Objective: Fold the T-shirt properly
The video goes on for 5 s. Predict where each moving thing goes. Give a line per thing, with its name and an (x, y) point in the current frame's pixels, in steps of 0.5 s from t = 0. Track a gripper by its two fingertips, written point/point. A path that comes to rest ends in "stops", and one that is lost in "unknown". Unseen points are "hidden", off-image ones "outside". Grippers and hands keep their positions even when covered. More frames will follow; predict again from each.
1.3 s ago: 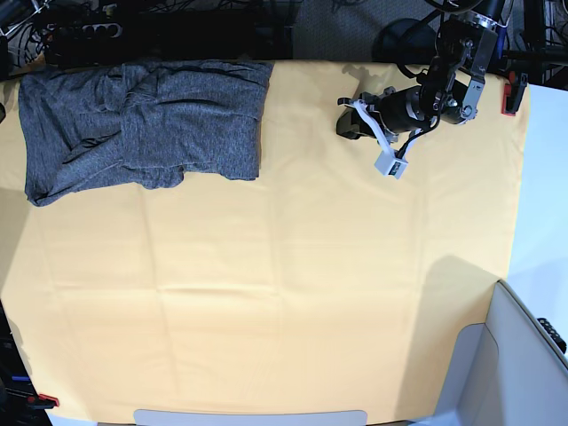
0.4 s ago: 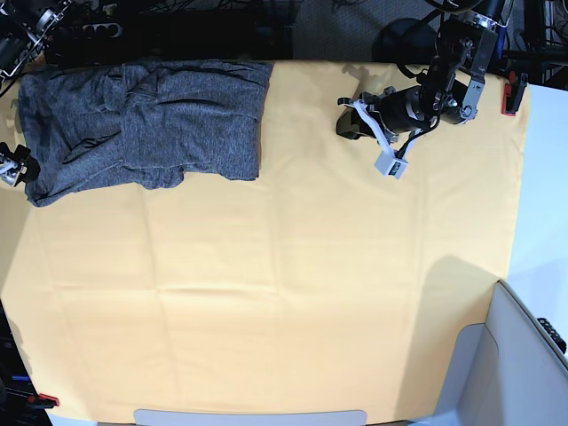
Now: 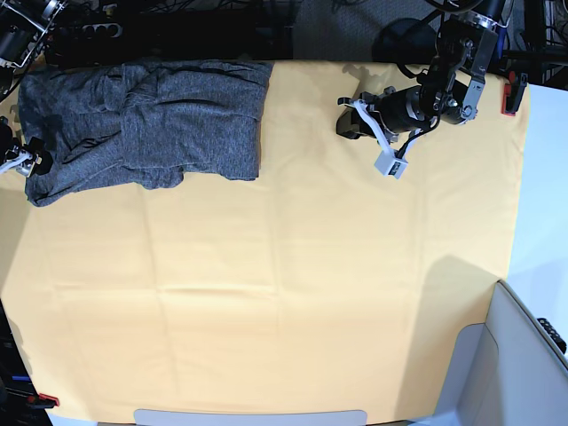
dark grey T-shirt: (142, 124) (143, 124) (144, 124) (145, 124) (148, 124) (170, 124) (193, 126) (203, 130) (201, 130) stops
robot's right gripper: (55, 164)/(30, 152) (71, 159)/(50, 153) (78, 144)/(57, 141) (76, 142)/(58, 139) (69, 139)/(67, 139) (101, 149)/(98, 150) (218, 155)/(216, 156) (234, 142)/(231, 144) (272, 117)/(250, 137) (216, 163)/(205, 168) (244, 164)/(237, 168)

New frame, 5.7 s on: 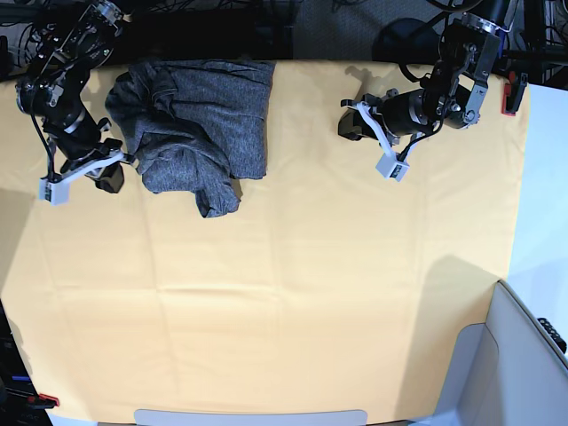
dark grey T-shirt: (197, 130) (197, 130) (212, 130) (222, 132) (225, 132) (225, 132) (225, 132) (225, 132) (227, 132) (228, 131) (236, 116)
robot's right gripper: (127, 184)/(123, 183) (105, 132)/(104, 132) (167, 128)/(166, 127) (192, 133)/(191, 132) (286, 111)/(285, 111) (237, 161)/(236, 161) (204, 148)/(203, 148) (279, 126)/(278, 126) (283, 139)/(282, 139) (235, 124)/(234, 124) (237, 81)/(236, 82)

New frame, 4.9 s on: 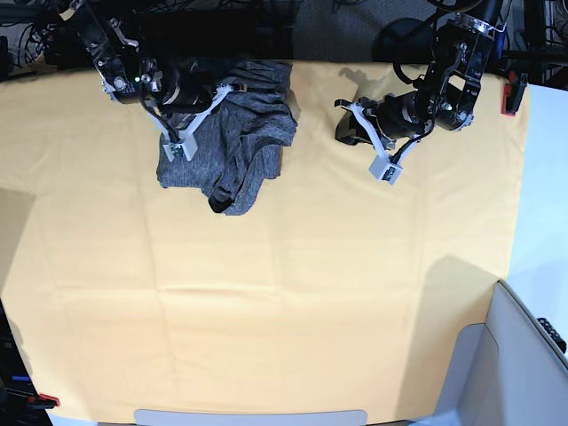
dark grey T-shirt: (228, 131) (268, 55) (271, 70) (270, 85) (268, 87) (268, 87) (268, 88) (272, 95) (276, 105) (279, 110) (276, 113)
robot's left gripper: (348, 123)/(346, 122) (348, 122)/(346, 121) (348, 122)/(346, 122) (349, 123)/(347, 122) (376, 108)/(371, 106) (324, 100)/(310, 94) (299, 90)/(286, 86) (279, 89)/(276, 88) (281, 131)/(278, 130) (307, 160)/(304, 159) (335, 142)/(323, 138)
robot's right gripper: (224, 93)/(223, 93) (259, 50)/(258, 50) (216, 102)/(215, 102) (211, 146)/(210, 146) (214, 146)/(213, 147) (214, 146)/(213, 146) (215, 146)/(214, 146) (218, 146)/(217, 146) (217, 148)/(216, 149) (222, 167)/(221, 167) (235, 184)/(217, 184)

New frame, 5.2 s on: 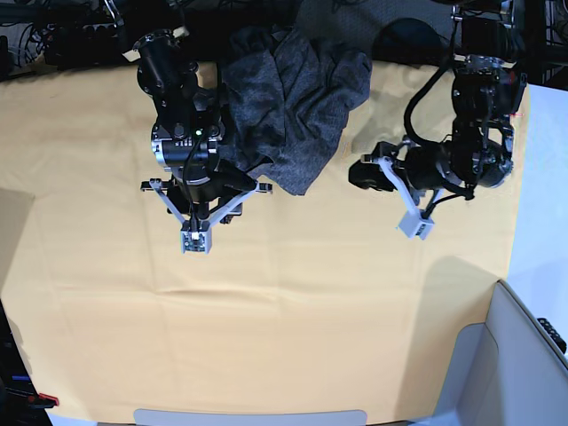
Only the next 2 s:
robot's left gripper: (360, 174)/(347, 171) (458, 115)/(447, 117) (433, 33)/(422, 36) (395, 22)/(383, 18) (369, 28)/(357, 25)
robot's right gripper: (234, 205)/(214, 204) (192, 116)/(184, 116) (189, 25)/(185, 26) (203, 23)/(200, 24) (211, 19)/(209, 18)

